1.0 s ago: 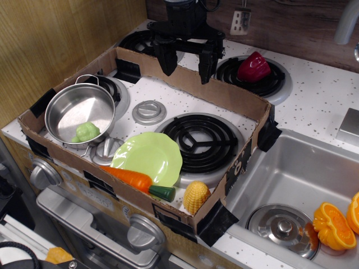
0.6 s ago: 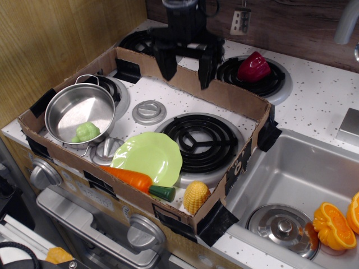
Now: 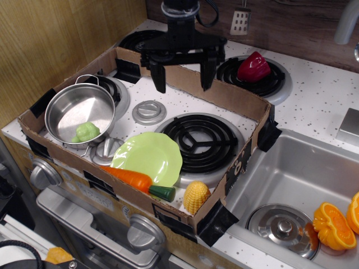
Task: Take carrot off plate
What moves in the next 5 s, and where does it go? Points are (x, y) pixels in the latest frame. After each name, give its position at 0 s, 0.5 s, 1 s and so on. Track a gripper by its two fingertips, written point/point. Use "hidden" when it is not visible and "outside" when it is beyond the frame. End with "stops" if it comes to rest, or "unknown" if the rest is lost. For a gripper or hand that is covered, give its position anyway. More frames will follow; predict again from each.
orange toy carrot: (138, 182) (138, 182) (138, 182) (138, 182) (138, 182) (137, 176) (134, 170) (134, 169) (143, 144) (168, 104) (185, 84)
black robot gripper: (162, 92)/(206, 90) (152, 112)/(189, 97) (142, 138)/(169, 113) (136, 158)/(161, 130) (130, 177)/(153, 148) (131, 184)/(153, 155) (130, 187)/(150, 156) (132, 185)/(148, 162) (142, 161)/(155, 140) (164, 119)/(180, 102) (176, 97)/(194, 85)

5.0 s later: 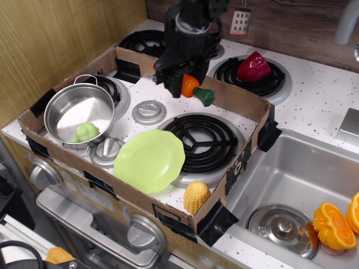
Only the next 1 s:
orange toy carrot: (185, 84) (175, 83) (159, 75)
black robot gripper: (176, 97)/(194, 85) (167, 95)/(185, 84) (153, 88)/(170, 76)

